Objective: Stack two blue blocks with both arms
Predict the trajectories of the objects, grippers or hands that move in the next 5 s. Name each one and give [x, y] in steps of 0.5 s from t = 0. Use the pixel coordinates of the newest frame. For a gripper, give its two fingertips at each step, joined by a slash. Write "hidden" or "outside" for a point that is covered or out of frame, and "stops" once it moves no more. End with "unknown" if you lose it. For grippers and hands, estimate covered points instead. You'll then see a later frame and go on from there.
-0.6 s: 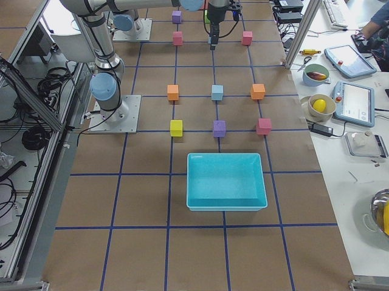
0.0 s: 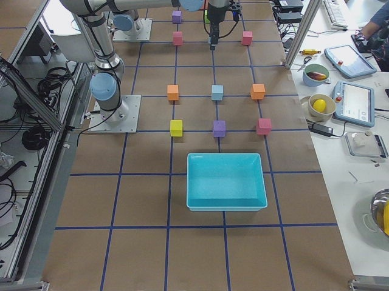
light blue block: [217, 92] [217, 92] [217, 92] [217, 92] [217, 92] [217, 92] [220, 91] [226, 86] [241, 69] [246, 64] [246, 64]
left gripper: [213, 50]/[212, 45] [213, 60]/[214, 55] [213, 70]/[215, 65] [213, 79]/[216, 74] [213, 89]/[217, 83] [214, 96]/[217, 90] [220, 96]/[219, 89] [226, 89]/[226, 84] [241, 72]/[241, 66] [246, 67]/[246, 61] [246, 67]/[246, 61]

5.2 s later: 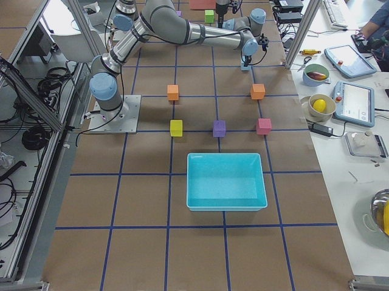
light blue block: hidden hidden [228, 25] [234, 30] [240, 35] [245, 40] [246, 46] [247, 52] stops
left gripper: [246, 66]/[246, 61] [246, 67]/[246, 60] [245, 67]/[245, 60] [234, 66]/[236, 60] [224, 66]/[228, 60] [215, 65]/[220, 60] [210, 62]/[214, 57] [206, 59]/[208, 54] stops
right gripper: [220, 32]/[220, 27] [224, 29]/[224, 24] [228, 26]/[228, 22] [235, 32]/[235, 27] [241, 37]/[241, 32] [245, 43]/[245, 38] [246, 49]/[246, 43] [247, 55]/[247, 49] stops

